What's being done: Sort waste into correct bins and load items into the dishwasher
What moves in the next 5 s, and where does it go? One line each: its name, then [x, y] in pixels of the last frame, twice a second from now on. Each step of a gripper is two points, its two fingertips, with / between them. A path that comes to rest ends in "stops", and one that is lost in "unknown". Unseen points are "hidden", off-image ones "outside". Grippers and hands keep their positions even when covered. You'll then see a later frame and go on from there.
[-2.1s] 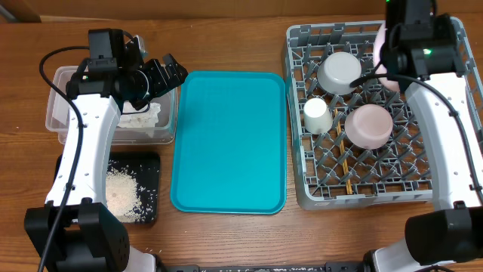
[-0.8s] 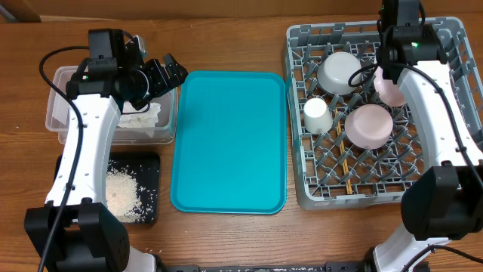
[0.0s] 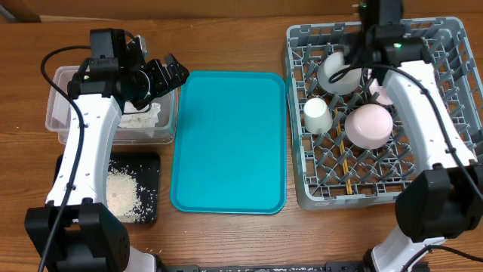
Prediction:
robot's right gripper: [342, 46]/[383, 38] [285, 53]/[318, 43] [284, 54]/[316, 43] [284, 56]/[316, 46] [310, 43]/[353, 23] [392, 144]/[461, 108] [369, 172]/[429, 148] [346, 157]/[394, 139] [340, 154]/[382, 142] [336, 158]/[376, 149] [336, 158]/[376, 149]

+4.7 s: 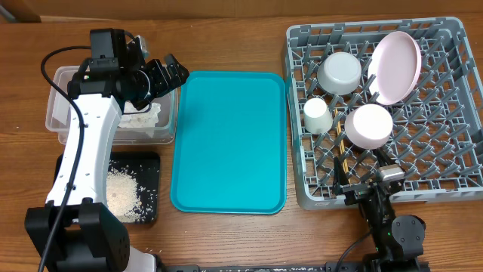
robot's left gripper: [159, 91]/[187, 73] [159, 91]/[187, 73] [145, 101]/[177, 82] [100, 133]/[142, 111] [107, 175]/[145, 158] [108, 153]/[145, 144] [121, 162]/[154, 152] [121, 163]/[162, 158] stops

